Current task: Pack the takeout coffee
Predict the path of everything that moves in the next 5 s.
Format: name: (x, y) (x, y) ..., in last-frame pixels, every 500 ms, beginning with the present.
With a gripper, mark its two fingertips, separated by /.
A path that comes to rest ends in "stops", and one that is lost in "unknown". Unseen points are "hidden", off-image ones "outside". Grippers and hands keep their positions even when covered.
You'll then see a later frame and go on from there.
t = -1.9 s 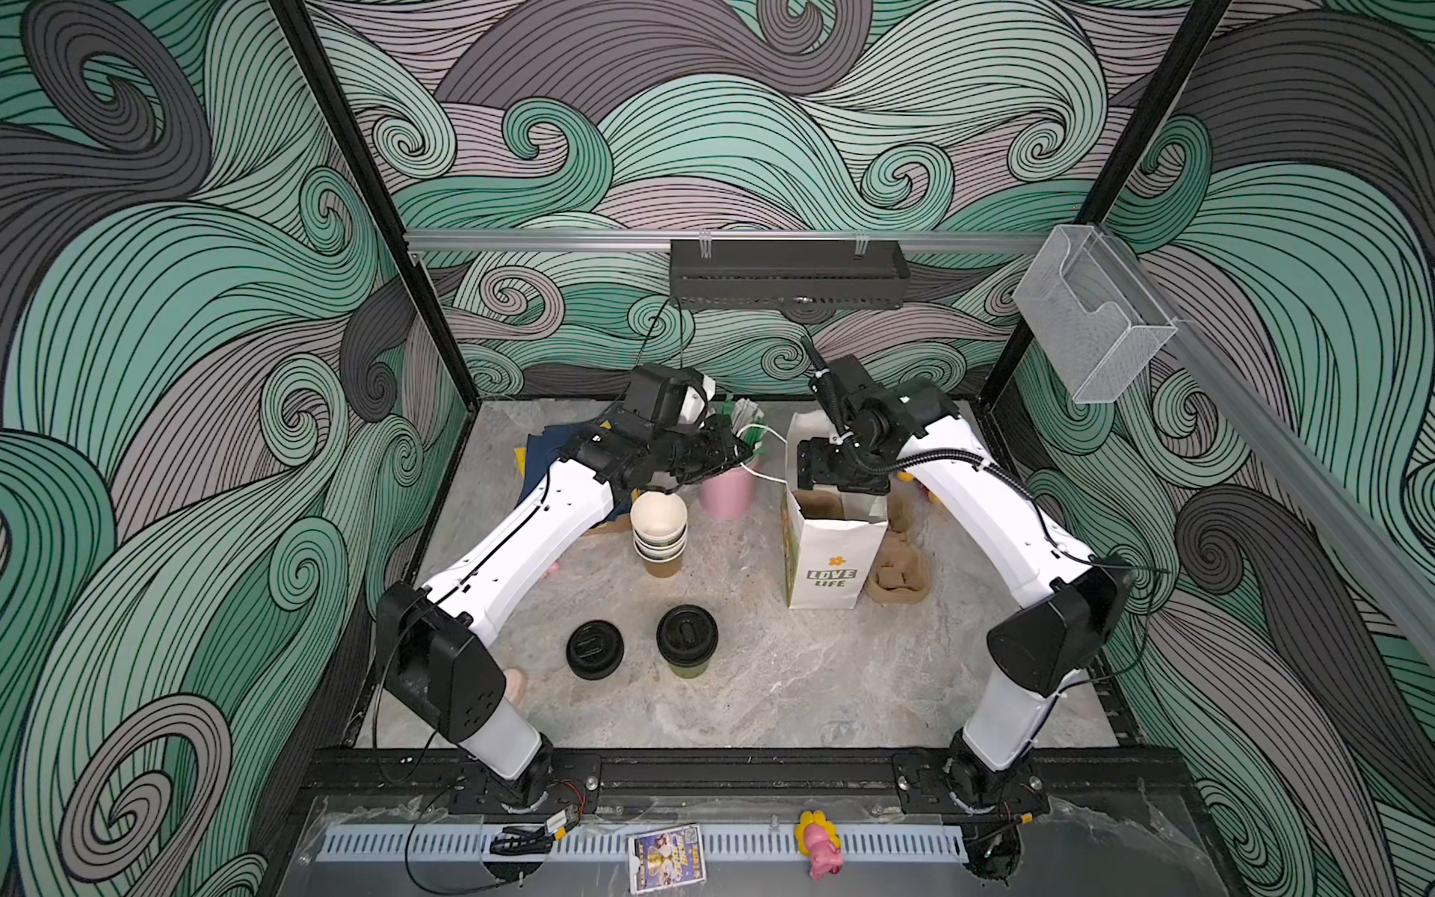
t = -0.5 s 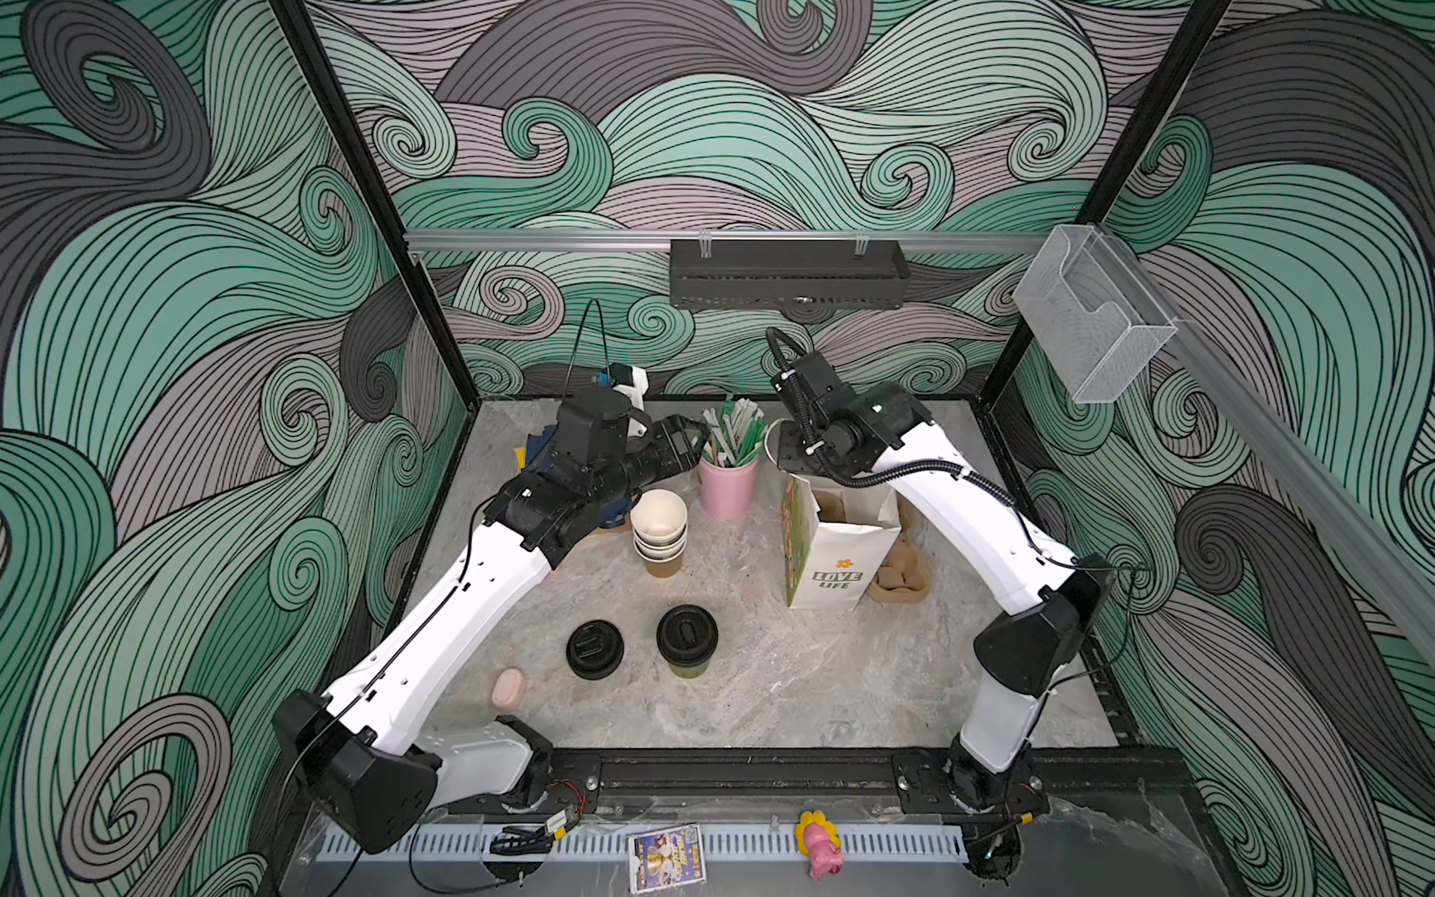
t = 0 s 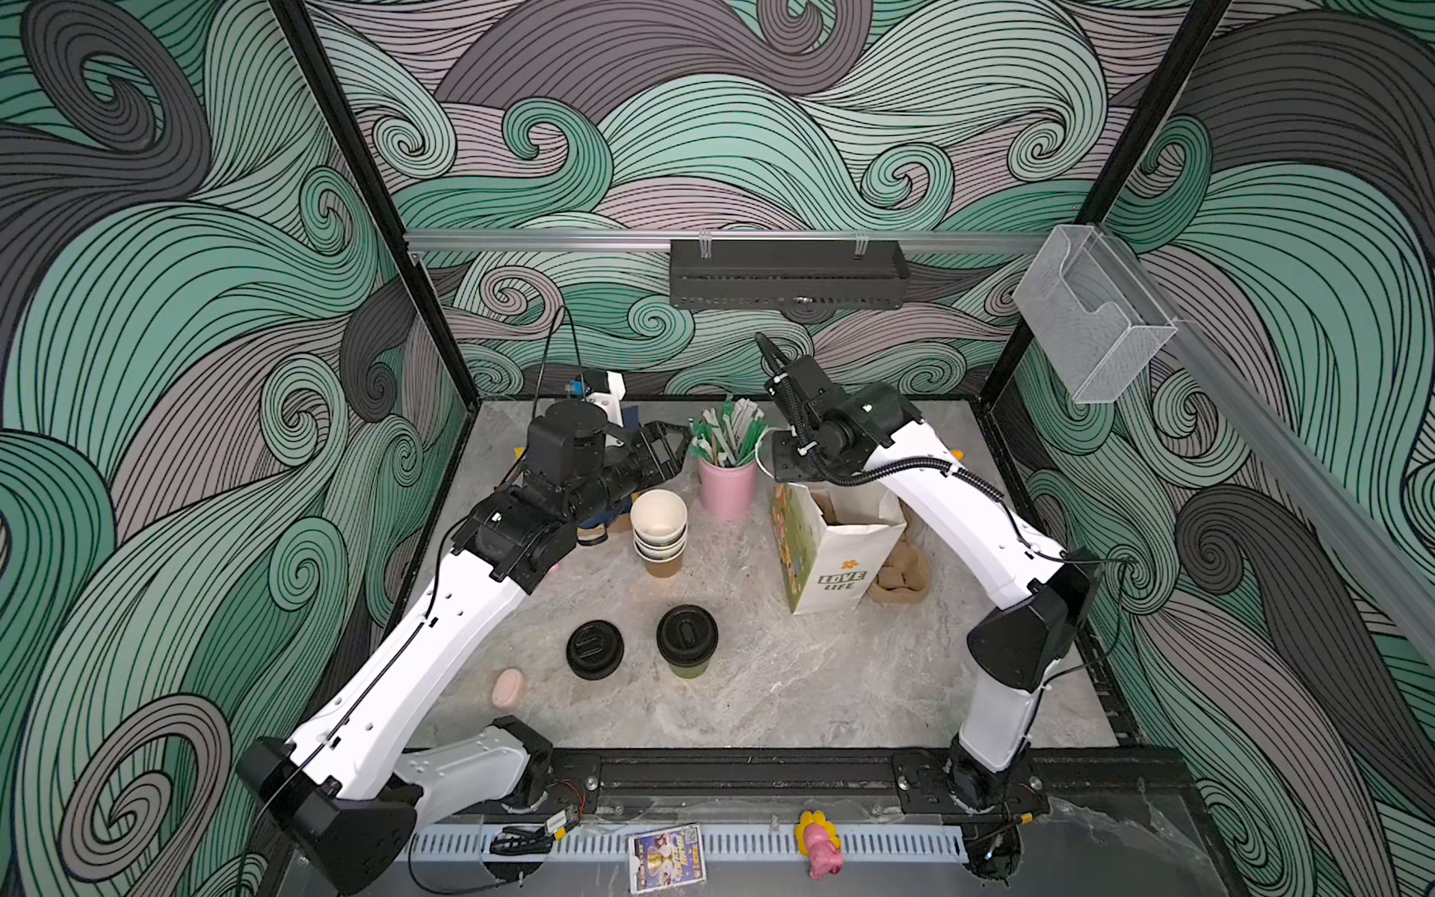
white printed paper bag: (836, 540) (834, 581) (832, 579) (831, 576) (830, 574) (830, 574) (827, 574) (819, 570) (795, 553) (791, 540) (787, 527)
brown coffee cup with black lid: hidden hidden (836, 605) (836, 605) (836, 605) (836, 605) (835, 605) (829, 601) (809, 585) hidden hidden
left gripper: (691, 431)/(684, 451) (684, 431)/(679, 451) (720, 431)/(715, 446) (757, 451)/(751, 464) (794, 471)/(787, 482) (789, 469)/(783, 480) (786, 473)/(779, 486) (772, 476)/(765, 490) (730, 470)/(723, 483) (724, 464)/(718, 477) (717, 457)/(713, 471)
right gripper: (776, 469)/(783, 480) (789, 536)/(803, 554) (807, 540)/(823, 561) (851, 558)/(862, 575) (895, 576)/(901, 590) (882, 577)/(889, 591) (872, 575)/(880, 589) (860, 570)/(869, 583) (838, 545)/(849, 559) (845, 513)/(854, 526) (852, 480)/(859, 493)

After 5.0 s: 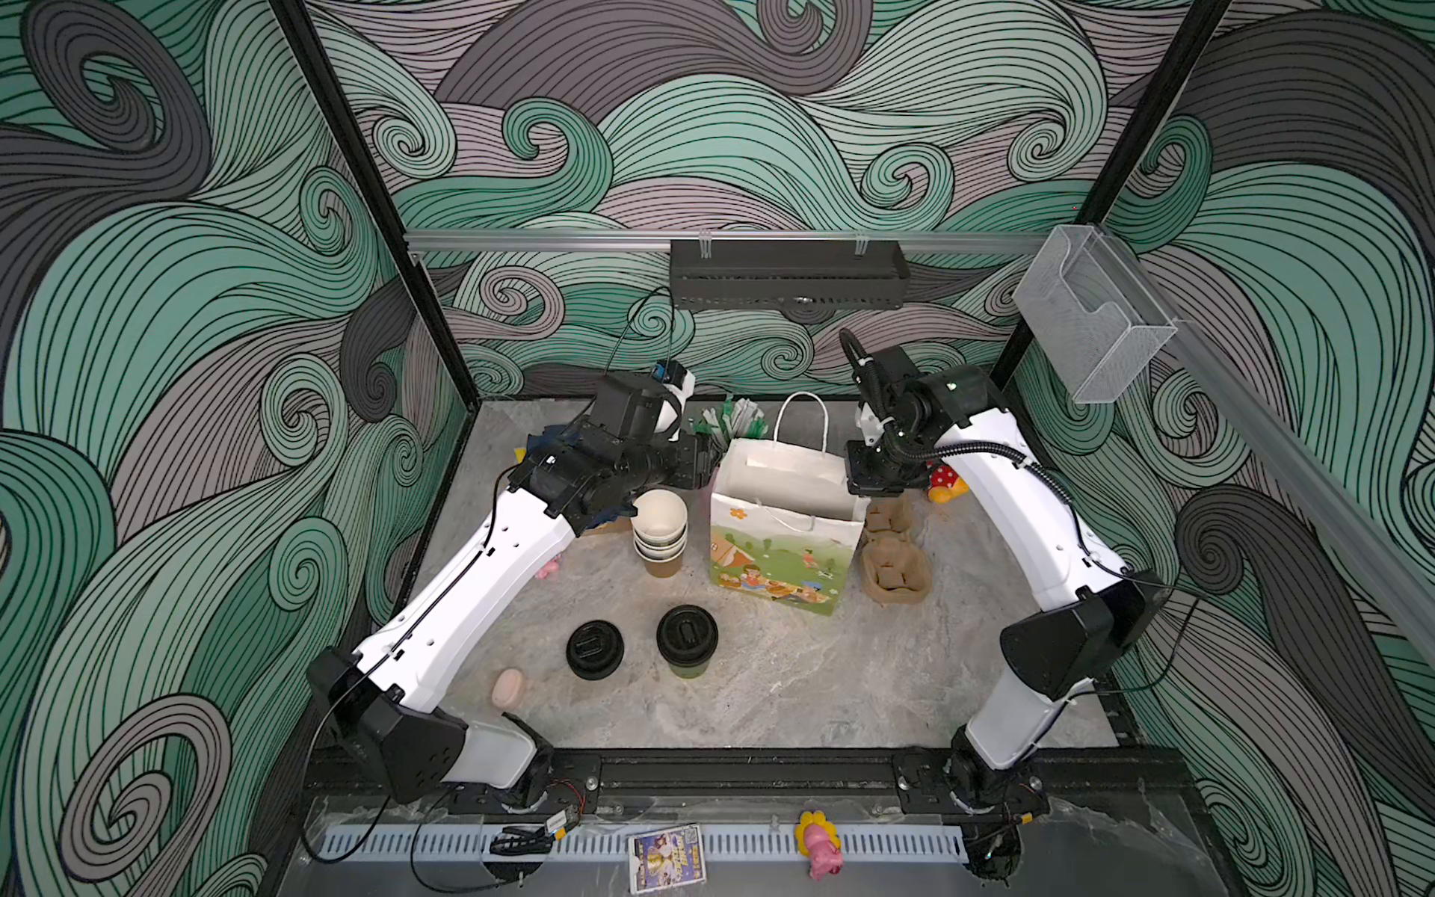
left gripper: (717, 457)/(713, 471) (744, 442)/(740, 454) (771, 426)/(767, 438) (798, 410)/(794, 422) (797, 410)/(793, 422) (796, 410)/(792, 422) (778, 431)/(773, 445) (771, 449)/(767, 462) (771, 451)/(767, 464) (766, 443)/(761, 457) (757, 443)/(753, 457)
right gripper: (852, 480)/(859, 493) (852, 483)/(859, 505) (852, 486)/(860, 517) (852, 489)/(861, 529) (852, 488)/(865, 524) (852, 487)/(870, 518) (851, 482)/(862, 500) (859, 473)/(865, 482) (863, 444)/(888, 466) (848, 504)/(854, 526) (833, 508)/(840, 526)

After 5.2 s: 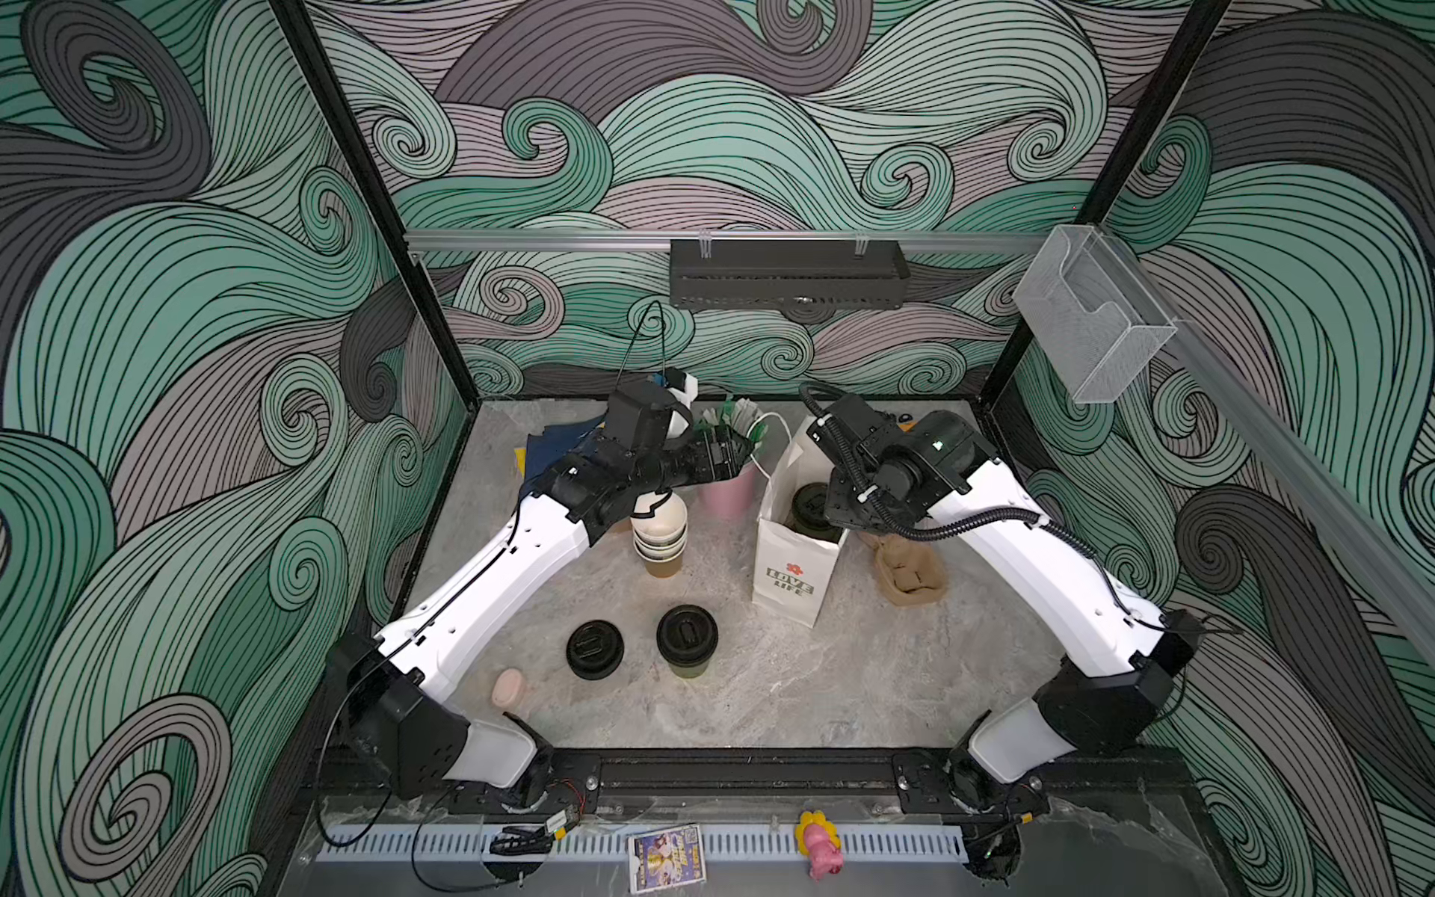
green coffee cup with black lid: (686, 641) (686, 641) (686, 641) (686, 641) (686, 641) (686, 641) (686, 641) (686, 641) (686, 641) (689, 635) (717, 605)
left gripper: (753, 444)/(749, 457) (751, 444)/(747, 457) (748, 443)/(743, 457) (700, 458)/(695, 474) (596, 499)/(588, 517) (552, 524)/(543, 540) (552, 529)/(543, 545) (552, 529)/(543, 545) (552, 529)/(543, 545) (555, 516)/(547, 532) (600, 478)/(595, 496)
right gripper: (827, 505)/(836, 520) (861, 502)/(868, 518) (878, 489)/(885, 505) (826, 514)/(843, 524) (710, 610)/(749, 601) (662, 651)/(712, 634) (661, 652)/(713, 635) (661, 651)/(713, 635) (661, 650)/(713, 635) (665, 645)/(716, 628) (702, 622)/(739, 593)

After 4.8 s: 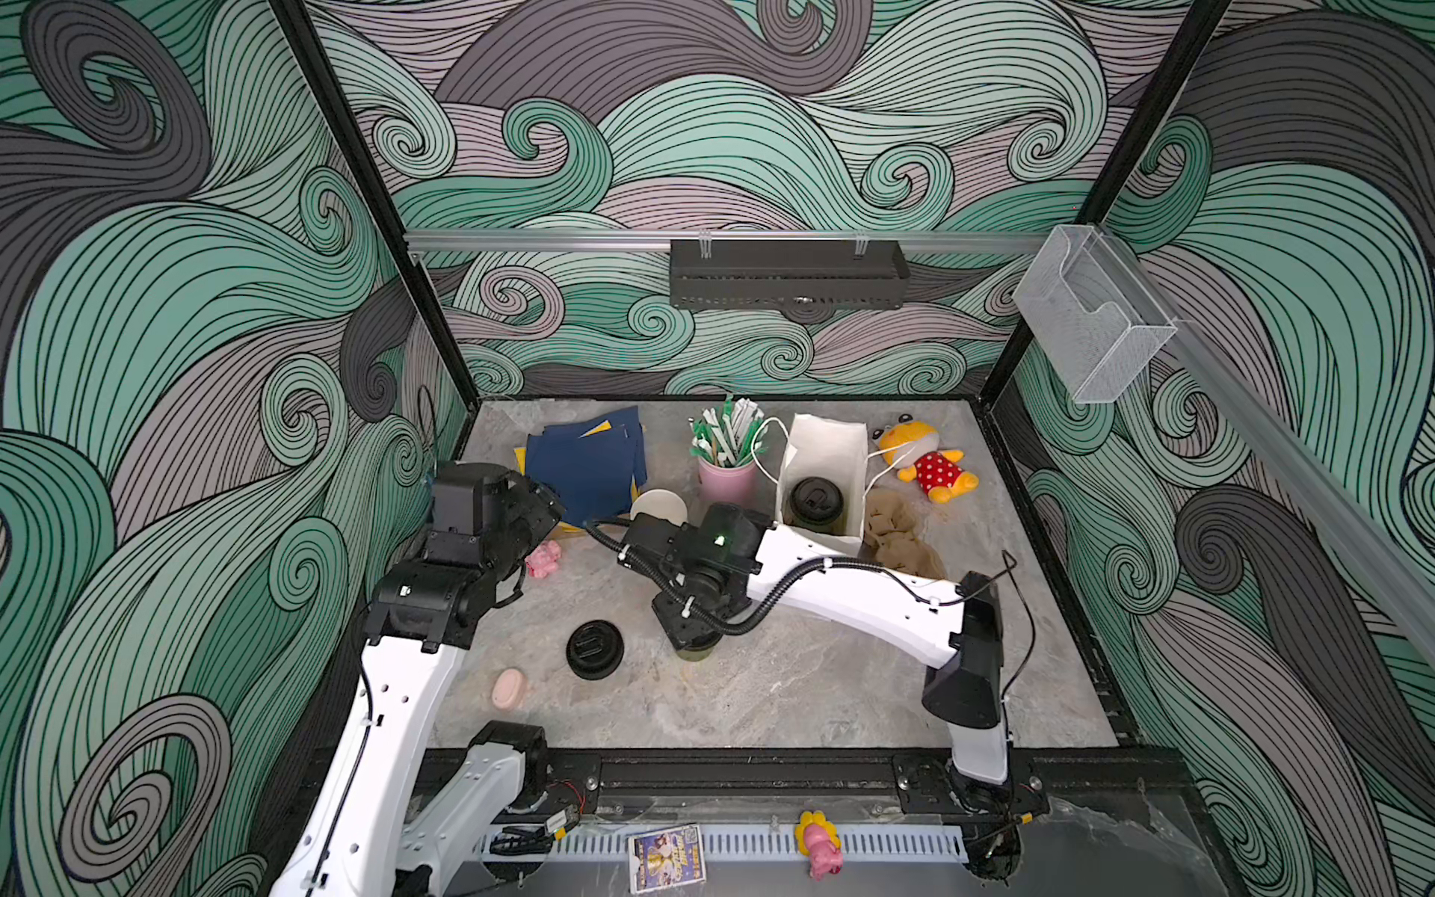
green coffee cup with black lid: (693, 626) (753, 575) (813, 521) (835, 476) (818, 465) (823, 487) (828, 515) (827, 529) (823, 536) (821, 540) hidden
left gripper: (561, 496)/(554, 514) (660, 451)/(656, 469) (738, 420)/(735, 437) (765, 420)/(761, 434) (768, 435)/(766, 446) (781, 457)/(778, 468) (784, 473)/(782, 484) (769, 481)/(767, 491) (755, 484)/(752, 493) stops
right gripper: (670, 637)/(720, 619) (750, 600)/(769, 554) (822, 554)/(822, 491) (844, 506)/(841, 446) (825, 490)/(816, 436) (831, 510)/(817, 459) (842, 533)/(816, 489) (848, 544)/(812, 508) (846, 550)/(804, 519) (844, 556)/(802, 527) (845, 560)/(804, 533)

